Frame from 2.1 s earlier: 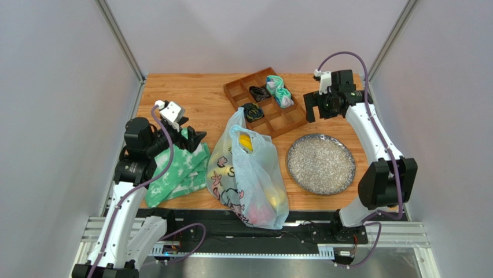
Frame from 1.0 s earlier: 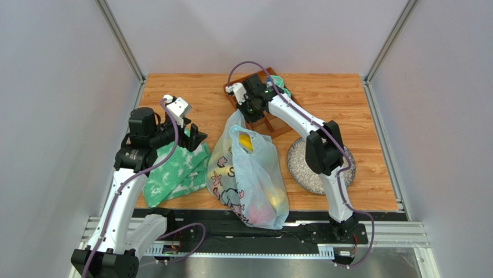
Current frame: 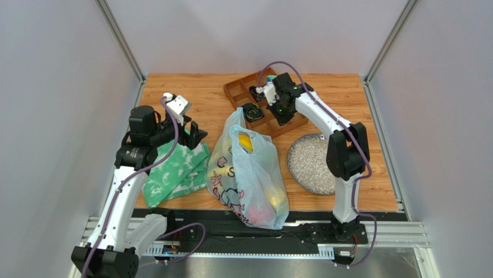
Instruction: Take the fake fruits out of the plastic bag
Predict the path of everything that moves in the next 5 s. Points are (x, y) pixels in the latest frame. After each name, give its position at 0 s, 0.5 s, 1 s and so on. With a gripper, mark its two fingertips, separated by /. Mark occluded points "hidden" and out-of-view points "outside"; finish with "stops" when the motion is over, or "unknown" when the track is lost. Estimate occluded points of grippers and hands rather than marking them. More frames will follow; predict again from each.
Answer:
light blue printed plastic bag: (247, 172) (247, 172) (247, 172) (247, 172) (247, 172) (247, 172) (247, 173) (247, 174) (247, 150) (247, 93) (249, 137)
wooden compartment tray: (267, 103) (267, 103) (268, 103) (280, 102) (290, 102) stops
yellow banana bunch: hidden hidden hidden hidden hidden hidden hidden hidden hidden (230, 87) (237, 137)
small green watermelon: hidden hidden hidden hidden hidden hidden hidden hidden hidden (243, 81) (259, 138)
robot's left gripper: (192, 119)/(207, 132) (192, 121)/(207, 134) (192, 122)/(208, 134) (196, 121)/(210, 132) (212, 96)/(225, 105) (225, 104)/(239, 109) (229, 116)/(238, 118) (236, 118)/(236, 118) (226, 107)/(226, 107) (218, 79)/(218, 79) (213, 138)/(218, 142)
robot's right gripper: (281, 124)/(281, 124) (290, 115)/(290, 115) (291, 122)/(291, 122) (311, 96)/(311, 96) (305, 127)/(315, 120) (285, 128)/(298, 120) (245, 134)/(254, 125) (234, 155)/(246, 141) (237, 119)/(237, 118) (274, 83)/(274, 83) (289, 156)/(302, 146)

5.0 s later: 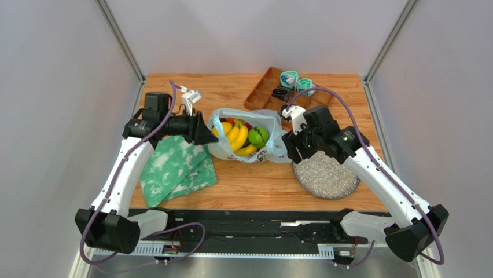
light blue printed plastic bag: (249, 136) (252, 150) stops
yellow banana bunch: (236, 136) (243, 158) (245, 159) (245, 160) (244, 159) (245, 158) (257, 141) (287, 120) (332, 155) stops
small green watermelon: (259, 136) (263, 174) (263, 175) (263, 175) (266, 172) (272, 169) (275, 162) (281, 164) (280, 165) (280, 166) (278, 168)
single yellow banana: (246, 150) (248, 168) (248, 169) (248, 169) (245, 169) (245, 174) (241, 158) (248, 152) stops
robot's left gripper: (214, 137)/(218, 140) (215, 132)/(221, 141) (231, 158)/(239, 167) (237, 162)/(237, 162) (231, 167)/(231, 167) (227, 162)/(227, 162) (219, 145)/(219, 145) (218, 146)/(218, 146) (216, 146)/(216, 146) (211, 148)/(211, 148) (209, 148)/(209, 148)
robot's right gripper: (289, 156)/(301, 146) (269, 123)/(278, 112) (256, 146)/(261, 141) (254, 156)/(267, 153) (252, 151)/(263, 150) (256, 143)/(257, 143) (269, 122)/(270, 121) (293, 88)/(294, 87) (337, 131)/(337, 129) (329, 135)/(328, 134) (322, 143)/(321, 142)

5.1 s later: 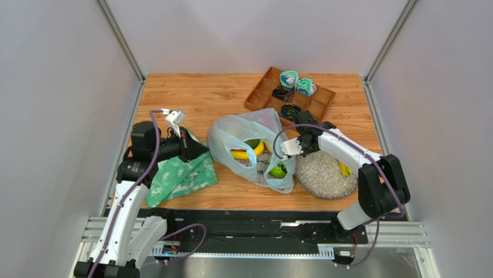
robot's left gripper: (209, 148)/(209, 148) (212, 148)/(217, 152) (241, 147)/(245, 156) (252, 155)/(264, 166) (256, 155)/(264, 168) (239, 179)/(239, 179) (218, 174)/(218, 174) (215, 172)/(215, 172) (214, 171)/(214, 171) (213, 170)/(213, 170) (213, 167)/(213, 167)
robot's right gripper: (320, 143)/(319, 140) (320, 140)/(321, 116) (290, 129)/(304, 109) (283, 130)/(299, 115) (280, 133)/(295, 118) (273, 146)/(284, 131) (268, 158)/(266, 142) (261, 159)/(257, 145) (264, 166)/(259, 147) (279, 170)/(274, 151) (262, 155)/(260, 137)

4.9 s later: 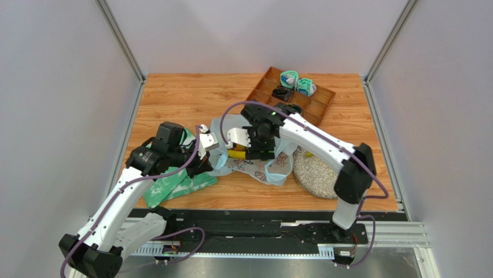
small green watermelon: hidden (278, 143) (320, 158) (333, 170) (335, 171) (335, 172) (335, 172) (335, 172) (335, 172) hidden hidden
robot's left gripper: (213, 169)/(213, 169) (213, 164)/(213, 164) (214, 164)/(214, 164) (214, 164)/(214, 164) (212, 162)/(212, 162) (206, 163)/(206, 163) (203, 163)/(203, 163) (215, 167)/(215, 167) (217, 163)/(217, 163) stops
robot's right gripper: (265, 159)/(263, 142) (276, 141)/(282, 124) (330, 188)/(332, 172) (328, 170)/(331, 146) (269, 145)/(270, 131) (271, 151)/(270, 137) (286, 137)/(289, 120) (283, 143)/(287, 126) (273, 155)/(275, 144) (272, 156)/(278, 138) (272, 155)/(279, 140)

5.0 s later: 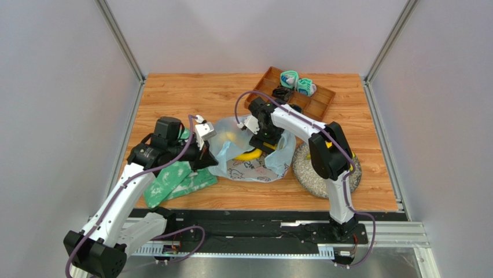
light blue printed plastic bag: (252, 149) (253, 149) (259, 145) (263, 142) (256, 133) (247, 124) (238, 114) (236, 116) (237, 118) (238, 119) (238, 126)
yellow bell pepper: (270, 145) (273, 142) (291, 139) (317, 141) (317, 118) (310, 91) (304, 66) (305, 159) (308, 163) (312, 168) (312, 168)
robot's left gripper: (218, 163)/(218, 163) (218, 163)/(218, 163) (219, 157)/(219, 157) (218, 156)/(218, 156) (213, 146)/(213, 146) (213, 134)/(213, 134) (183, 102)/(183, 102) (190, 109)/(190, 109) (190, 115)/(190, 115) (194, 121)/(194, 121) (200, 148)/(200, 148)
robot's right gripper: (272, 155)/(279, 140) (271, 152)/(276, 137) (287, 152)/(293, 134) (320, 157)/(331, 144) (299, 98)/(312, 88) (278, 82)/(286, 85) (296, 74)/(309, 67) (304, 167)/(310, 153) (305, 169)/(311, 154) (301, 168)/(310, 148) (246, 127)/(254, 107)

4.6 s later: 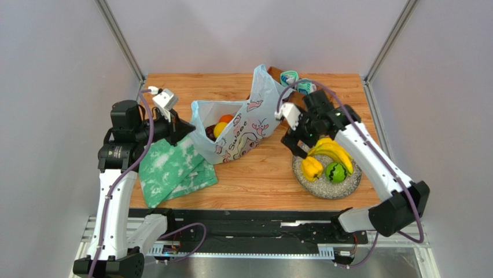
light blue printed plastic bag: (239, 121) (238, 127) (238, 133) (237, 136) (234, 138) (230, 141) (229, 141) (229, 139) (228, 141) (227, 145) (227, 148)
single yellow banana: hidden hidden hidden (243, 153) (240, 154) (237, 155) (237, 154) (237, 154) (236, 155) (234, 158) (233, 163)
green-orange mango: hidden hidden (227, 146) (229, 147) hidden hidden hidden (231, 148) (231, 148) (231, 151) (231, 156)
robot's left gripper: (195, 127)/(195, 127) (200, 148)/(200, 148) (194, 146)/(194, 146) (185, 126)/(197, 135) (191, 122)/(205, 128) (191, 148)/(191, 148) (195, 177)/(195, 177) (174, 164)/(193, 165) (191, 150)/(191, 150) (195, 175)/(195, 175) (196, 181)/(196, 181)
robot's right gripper: (294, 155)/(304, 134) (231, 133)/(237, 117) (238, 153)/(244, 144) (233, 153)/(244, 135) (219, 147)/(233, 133) (209, 155)/(225, 141) (213, 151)/(229, 137) (210, 143)/(227, 129) (211, 143)/(227, 128) (212, 143)/(228, 128) (220, 152)/(234, 137)

